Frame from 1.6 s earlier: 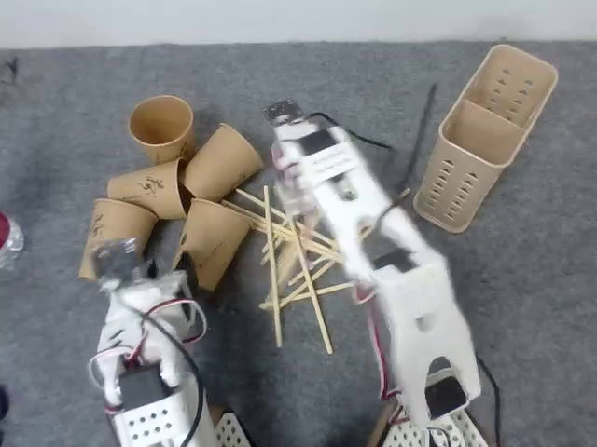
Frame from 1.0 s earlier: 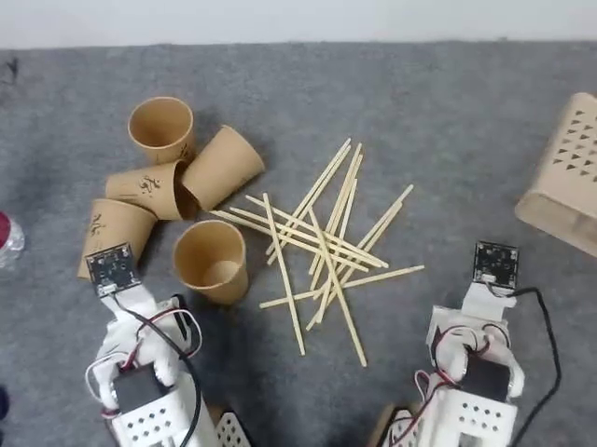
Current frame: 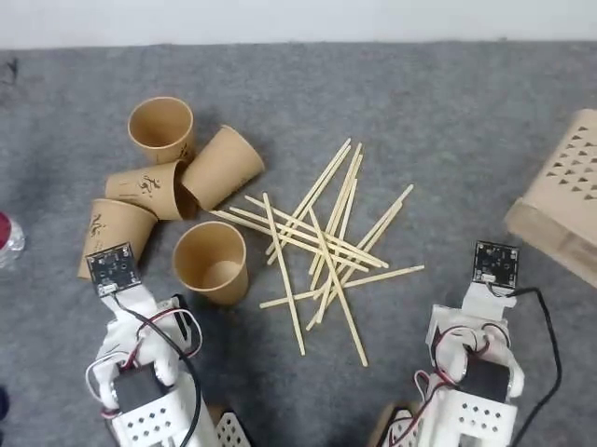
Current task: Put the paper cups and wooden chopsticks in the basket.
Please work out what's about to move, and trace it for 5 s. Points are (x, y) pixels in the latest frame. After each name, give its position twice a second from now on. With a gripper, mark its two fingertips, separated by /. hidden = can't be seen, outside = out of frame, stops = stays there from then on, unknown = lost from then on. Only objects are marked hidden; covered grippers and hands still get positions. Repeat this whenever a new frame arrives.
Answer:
beige perforated basket: (580, 197) (514, 194) (448, 190) (382, 186) (353, 193) (323, 200) (311, 203) (311, 203) (312, 200) (314, 195) (316, 190)
brown paper cup: (212, 262) (212, 262) (212, 262) (212, 262) (213, 263) (214, 264) (215, 264) (215, 264) (221, 262) (231, 259) (241, 255)
wooden chopstick: (285, 274) (285, 274) (285, 274) (285, 274) (272, 280) (260, 285) (255, 288) (255, 288) (259, 286) (266, 282) (272, 279)
wooden chopstick: (338, 287) (338, 287) (338, 287) (338, 287) (330, 292) (322, 298) stops
wooden chopstick: (336, 209) (336, 209) (336, 209) (336, 209) (328, 211) (320, 214) (317, 215) (317, 215) (317, 213) (317, 208) (317, 204)
wooden chopstick: (337, 222) (337, 222) (337, 222) (337, 222) hidden hidden hidden hidden hidden hidden (320, 217)
wooden chopstick: (338, 250) (338, 250) (338, 250) (338, 250) (330, 248) (322, 246) stops
wooden chopstick: (364, 241) (364, 241) (364, 241) (364, 241) (367, 245) (370, 250) stops
wooden chopstick: (354, 266) (354, 266) (354, 266) (354, 266) (361, 271) (367, 276) stops
left gripper: (160, 303)/(179, 296) (160, 303)/(179, 296) (160, 303)/(179, 296) (160, 303)/(179, 296) (160, 303)/(179, 296) (160, 303)/(179, 296) (160, 303)/(179, 296) (160, 303)/(179, 296) (170, 302)/(189, 297) (185, 301)/(206, 298) (201, 300)/(223, 299)
right gripper: (455, 315)/(466, 315) (455, 315)/(466, 315) (455, 315)/(466, 315) (455, 315)/(466, 315) (455, 315)/(466, 315) (455, 315)/(466, 315) (455, 315)/(466, 315) (455, 315)/(466, 315) (446, 285)/(456, 284) (430, 235)/(440, 232) (415, 186)/(424, 180)

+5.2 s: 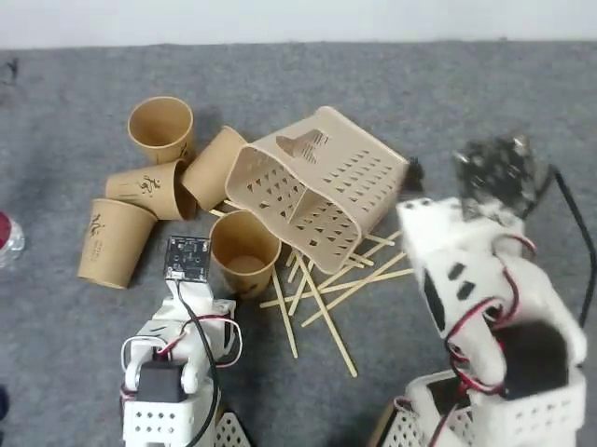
beige perforated basket: (317, 188) (317, 188) (318, 188) (323, 175) (369, 160) (425, 146) (484, 151) (535, 178) (541, 184) stops
right gripper: (409, 166)/(417, 159) (311, 197)/(332, 172) (296, 196)/(315, 172) (326, 173)/(337, 161) (395, 152)/(403, 143) (470, 133)/(479, 125) (540, 136)/(549, 129) (589, 165)/(595, 157) (562, 168)/(569, 158) (411, 194)/(426, 177) (345, 209)/(361, 191)

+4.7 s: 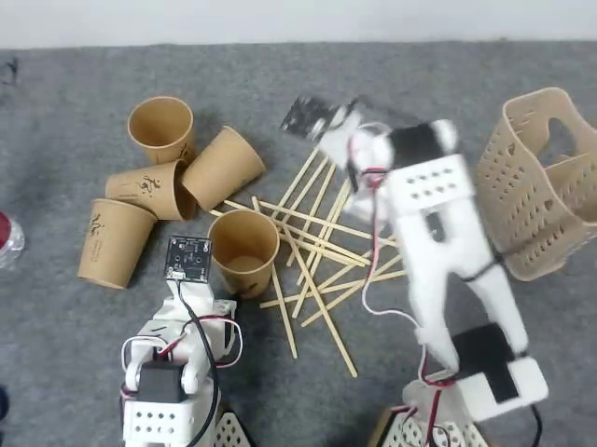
wooden chopstick: (332, 224) (333, 223) (334, 222) (356, 196) (410, 130) hidden hidden (588, 135) (570, 158) (553, 182) (546, 191)
wooden chopstick: (298, 233) (298, 233) (298, 233) (301, 234) (309, 238) (309, 238) (309, 238) (309, 238) (309, 238) (309, 238) (315, 225)
wooden chopstick: (286, 238) (286, 238) (286, 238) (290, 239) (298, 240) (298, 240) (298, 240) (298, 240) (298, 240) (298, 240) (304, 242)
wooden chopstick: (369, 277) (370, 280) (372, 283) (373, 287) (376, 292) stops
right gripper: (351, 205)/(369, 184) (341, 212)/(355, 196) (332, 219)/(341, 208) (346, 197)/(353, 189) (396, 132)/(403, 124) (588, 95)/(595, 93) (594, 140)/(595, 140) (594, 149)/(595, 155) (483, 194)/(491, 188) (371, 238)/(384, 221) (332, 242)/(345, 223)

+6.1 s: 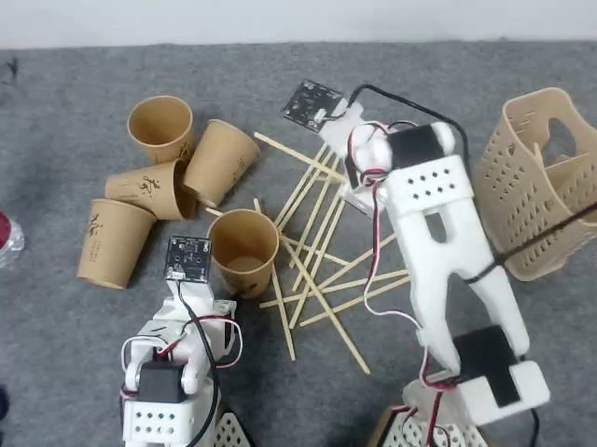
wooden chopstick: (338, 176) (335, 158) (455, 102) hidden hidden (591, 104) hidden hidden hidden hidden hidden
wooden chopstick: (323, 250) (323, 250) (344, 264) (381, 264) (406, 262) (412, 261) stops
right gripper: (353, 188)/(358, 181) (357, 176)/(364, 169) (452, 118)/(465, 114) (564, 121)/(575, 120) (594, 159)/(595, 161) (594, 171)/(595, 173) (595, 173)/(595, 179) outside outside outside outside

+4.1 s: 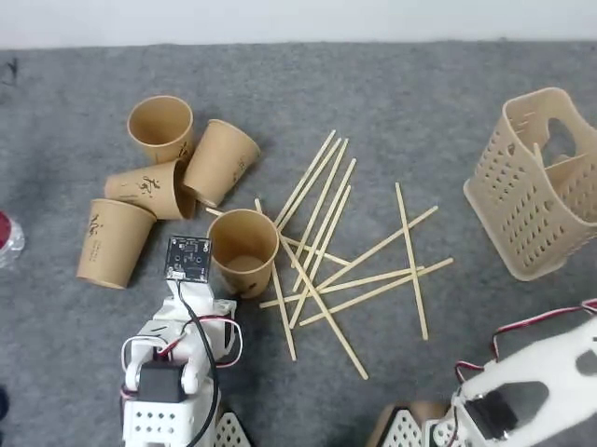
left gripper: (207, 300)/(229, 300) (207, 300)/(229, 300) (207, 300)/(229, 300) (207, 300)/(229, 300) (207, 300)/(229, 300) (207, 300)/(229, 300) (207, 300)/(230, 300) (207, 300)/(230, 299) (207, 300)/(231, 298) (207, 299)/(233, 298) (189, 252)/(222, 252)
right gripper: outside outside outside outside outside outside (585, 127)/(595, 126) (589, 151)/(595, 152) (593, 175)/(595, 179) (595, 188)/(595, 193) (594, 183)/(595, 188)

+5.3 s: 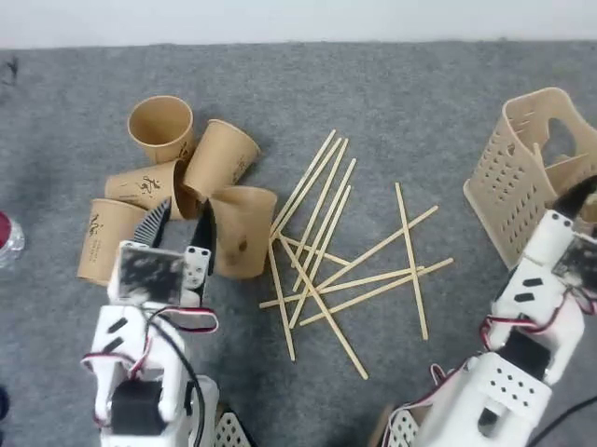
brown paper cup: (242, 231) (249, 219) stops
wooden chopstick: hidden (426, 107) (303, 147) (272, 168) (262, 180) (259, 182) (265, 188) (271, 221) (283, 343) stops
left gripper: (169, 198)/(207, 200) (152, 179)/(193, 175) (217, 159)/(255, 159) (236, 148)/(264, 148) (242, 140)/(256, 139) (247, 134)/(256, 135) (255, 148)/(263, 150) (258, 155)/(265, 157) (237, 173)/(244, 174) (158, 232)/(166, 231) (144, 259)/(153, 257)
right gripper: (593, 177)/(595, 182) (457, 171)/(468, 169) (348, 225)/(357, 220) (327, 243)/(336, 237) (321, 251)/(331, 243) (320, 252)/(331, 244) (326, 244)/(336, 236) (328, 237)/(340, 228) (333, 234)/(350, 219) (344, 245)/(364, 232) (308, 269)/(326, 253)

